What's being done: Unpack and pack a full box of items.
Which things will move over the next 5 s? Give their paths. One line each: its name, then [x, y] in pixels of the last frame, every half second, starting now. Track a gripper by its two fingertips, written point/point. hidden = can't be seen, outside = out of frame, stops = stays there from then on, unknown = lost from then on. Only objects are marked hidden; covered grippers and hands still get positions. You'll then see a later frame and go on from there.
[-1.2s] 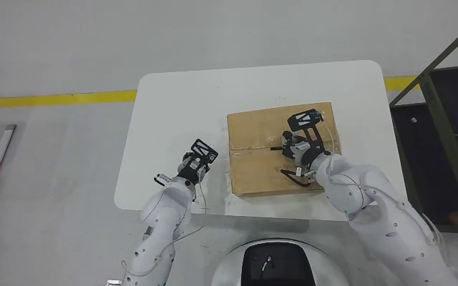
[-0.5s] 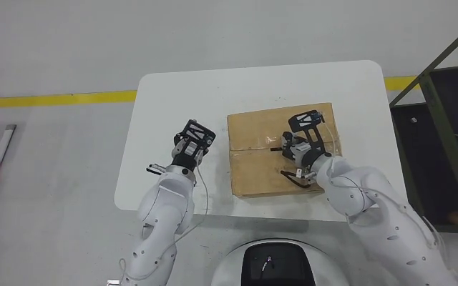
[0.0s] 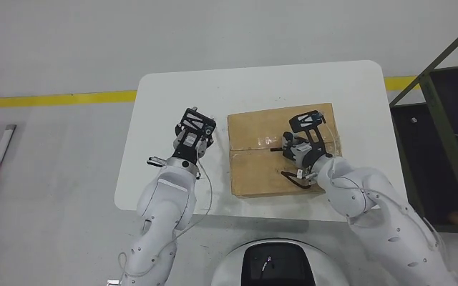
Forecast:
robot's left gripper: [191, 109]/[215, 121] [212, 102]/[240, 120] [250, 103]/[276, 127] [279, 105]/[311, 149] [282, 95]/[315, 141] [208, 97]/[252, 131] [196, 100]/[240, 131] [165, 122]/[173, 125] [167, 121]/[168, 122] [171, 118]/[178, 121] [169, 117]/[185, 123]
robot's right gripper: [282, 139]/[282, 139] [299, 128]/[299, 128] [341, 128]/[342, 128] [366, 133]/[366, 133] [369, 135]/[377, 138] [351, 126]/[353, 135] [324, 119]/[334, 121] [268, 136]/[268, 136] [229, 143]/[229, 143] [236, 145]/[237, 144] [262, 140]/[262, 139]

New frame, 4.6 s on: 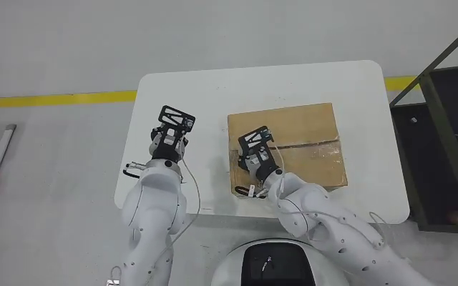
brown cardboard box: [285, 150] [285, 150] [285, 150] [286, 150] [283, 151] [268, 155] [265, 156] [261, 154] [258, 152] stops
robot's left gripper: [170, 118]/[178, 121] [170, 117]/[185, 123] [174, 117]/[190, 123] [175, 115]/[192, 122] [171, 112]/[201, 125] [161, 108]/[212, 129] [184, 111]/[215, 129] [196, 135]/[198, 137] [168, 126]/[218, 159] [156, 119]/[213, 149] [155, 120]/[213, 148]
robot's right gripper: [240, 144]/[240, 144] [269, 139]/[269, 138] [307, 136]/[308, 136] [349, 132]/[350, 132] [374, 151]/[374, 151] [322, 157]/[322, 157] [373, 136]/[373, 136] [329, 132]/[329, 132] [337, 114]/[338, 114] [387, 133]/[388, 133] [375, 138]/[403, 131]

